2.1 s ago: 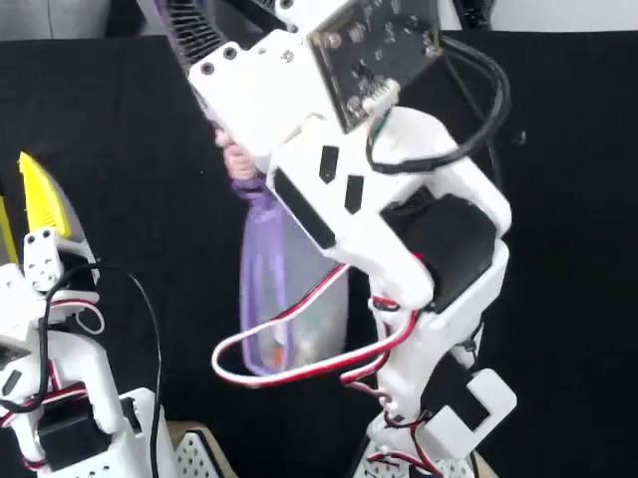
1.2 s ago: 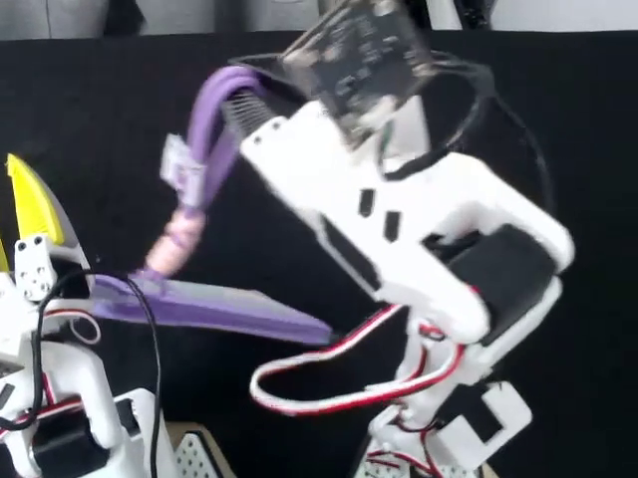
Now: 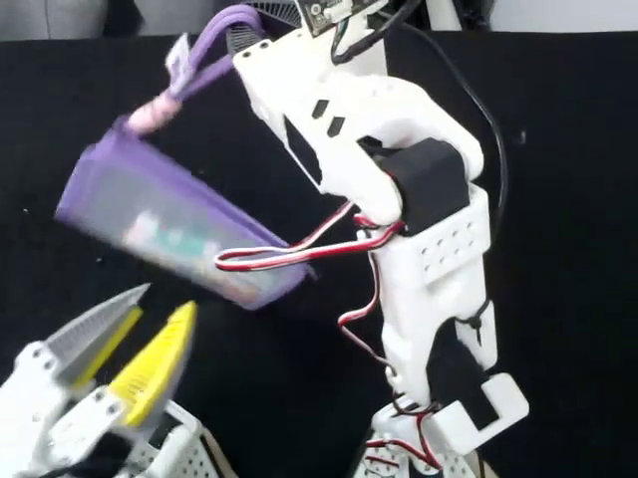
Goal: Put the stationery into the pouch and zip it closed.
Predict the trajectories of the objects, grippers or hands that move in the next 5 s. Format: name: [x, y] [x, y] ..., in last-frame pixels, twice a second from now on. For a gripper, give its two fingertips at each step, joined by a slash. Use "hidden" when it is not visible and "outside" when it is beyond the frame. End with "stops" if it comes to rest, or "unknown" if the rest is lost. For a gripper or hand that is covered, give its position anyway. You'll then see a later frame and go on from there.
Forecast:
purple mesh zipper pouch: [179, 217] [284, 227] [254, 204] [256, 219] [266, 224] [277, 224] [304, 254] [287, 368] [310, 312] [305, 265] [278, 255]
left gripper: [150, 284]/[193, 303] [134, 234]/[175, 234] [146, 215]/[186, 221] [182, 202]/[215, 216] [198, 195]/[229, 211] [237, 216]/[255, 235] [239, 213]/[259, 235] [283, 255]/[297, 289] [284, 290]/[299, 321] [292, 300]/[308, 332] [229, 290]/[251, 313]
right gripper: [227, 18]/[237, 3] [251, 12]/[261, 3] [250, 12]/[261, 3] [227, 71]/[239, 58] [233, 106]/[245, 90] [234, 110]/[246, 95] [251, 195]/[262, 172] [250, 201]/[255, 177] [242, 130]/[254, 112] [209, 90]/[222, 73] [158, 78]/[172, 61]

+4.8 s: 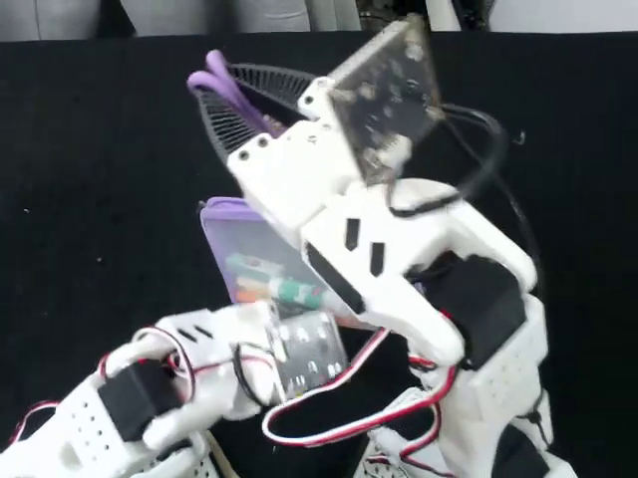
purple mesh zipper pouch: [309, 267] [231, 237] [170, 242] [179, 252] [239, 199] [277, 162] [305, 149] [320, 174] [318, 189] [289, 190] [261, 191]
left gripper: [301, 311]/[317, 344] [120, 260]/[152, 267] [7, 249]/[42, 241] [14, 281]/[43, 281] [35, 284]/[70, 297] [36, 284]/[71, 298] [52, 279]/[88, 292] [93, 266]/[128, 274] [131, 262]/[164, 269] [163, 271]/[196, 283] [195, 280]/[228, 298]
right gripper: [194, 84]/[207, 68] [104, 70]/[119, 52] [70, 95]/[87, 75] [170, 94]/[187, 76] [276, 18]/[291, 4] outside outside outside [294, 0]/[324, 0] outside outside

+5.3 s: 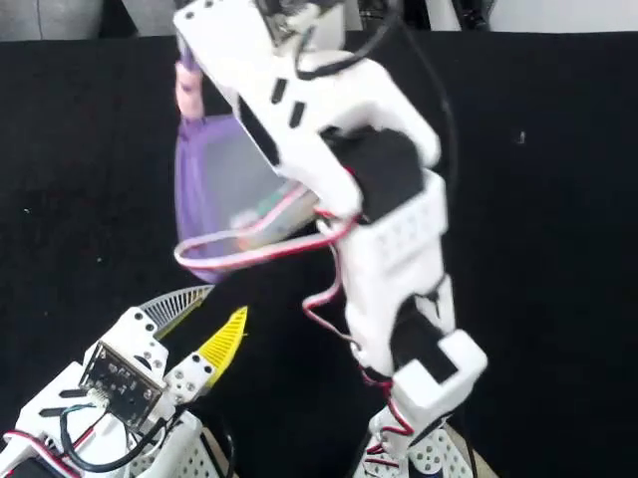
purple mesh zipper pouch: [244, 191] [246, 210] [248, 229] [245, 246] [222, 259] [211, 265] [236, 255] [262, 284] [292, 322] [291, 326] [277, 321]
left gripper: [214, 286]/[247, 307] [223, 272]/[257, 289] [232, 257]/[266, 271] [235, 249]/[270, 260] [214, 264]/[250, 277] [196, 276]/[234, 291] [196, 276]/[233, 292] [189, 281]/[226, 299] [183, 284]/[222, 304] [206, 307]/[238, 332] [227, 328]/[255, 360]
right gripper: outside outside outside [200, 45]/[214, 29] [173, 22]/[195, 13] [162, 9]/[185, 0] [187, 33]/[200, 12] [235, 57]/[245, 29] [263, 94]/[270, 61] [244, 112]/[252, 85] [229, 115]/[239, 95]

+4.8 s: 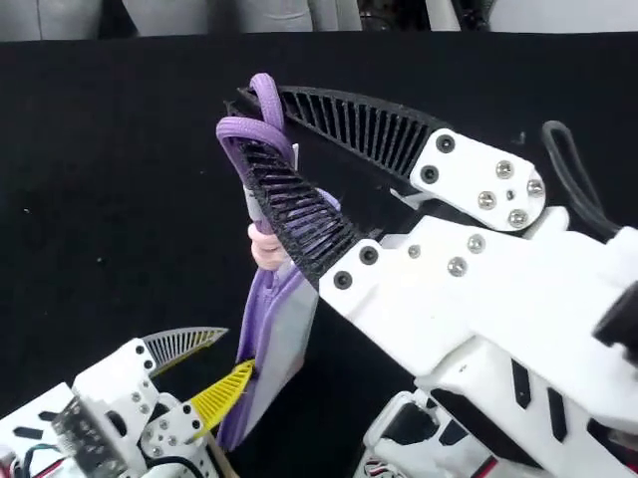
purple mesh zipper pouch: [277, 319] [278, 324] [278, 329] [279, 334] [269, 323] [267, 312] [287, 285] [271, 271] [228, 234] [227, 219] [219, 230]
left gripper: [228, 330]/[254, 360] [226, 326]/[257, 360] [224, 322]/[260, 360] [222, 318]/[263, 360] [240, 307]/[279, 346] [240, 272]/[275, 303] [238, 262]/[269, 287] [240, 249]/[251, 258] [205, 230]/[215, 237] [199, 218]/[211, 227] [180, 214]/[193, 223]
right gripper: [227, 112]/[237, 92] [232, 120]/[243, 100] [237, 129]/[248, 108] [242, 137]/[253, 116] [234, 136]/[245, 115] [241, 149]/[252, 128] [283, 184]/[290, 158] [297, 176]/[306, 153] [351, 68]/[364, 51] [421, 10]/[439, 4] outside

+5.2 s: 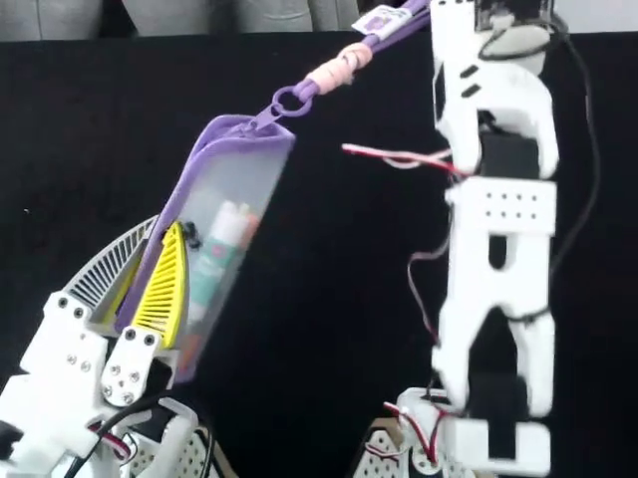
purple mesh zipper pouch: [207, 237] [258, 224] [309, 211] [277, 231] [279, 281] [315, 329] [306, 326] [285, 314] [278, 313] [274, 306] [246, 291]
left gripper: [163, 213]/[177, 222] [162, 216]/[174, 223] [161, 219]/[170, 223] [178, 236]/[230, 255] [171, 249]/[225, 273] [221, 325]/[260, 368] [233, 349]/[266, 399] [212, 345]/[251, 395] [225, 289]/[276, 328] [241, 288]/[274, 309] [217, 294]/[233, 311]
right gripper: outside outside outside outside [301, 0]/[334, 0] [301, 0]/[319, 0] [268, 0]/[287, 0] [219, 0]/[246, 0] [212, 0]/[234, 0] [234, 0]/[256, 0] [304, 0]/[339, 0]

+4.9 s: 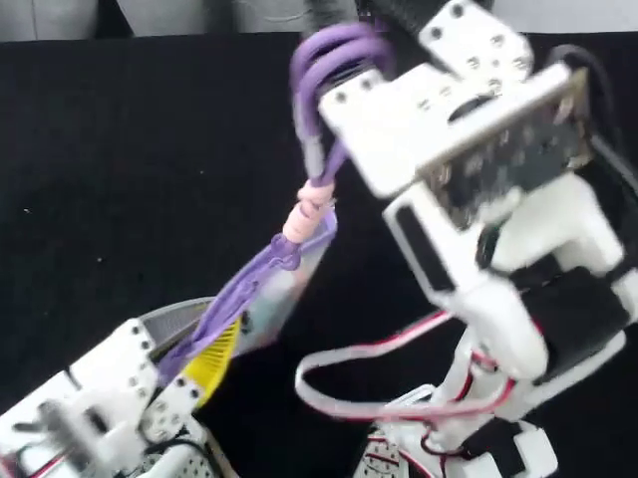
purple mesh zipper pouch: [254, 294] [214, 279] [214, 279] [221, 274] [268, 263] [315, 251] [324, 264] [309, 214] [305, 206] stops
left gripper: [225, 297]/[241, 315] [183, 282]/[200, 297] [161, 297]/[189, 301] [171, 293]/[192, 300] [159, 261]/[203, 273] [147, 229]/[214, 246] [139, 223]/[212, 236] stops
right gripper: [304, 0]/[339, 0] outside outside outside outside [327, 5]/[344, 0] outside outside outside outside [299, 134]/[319, 127]

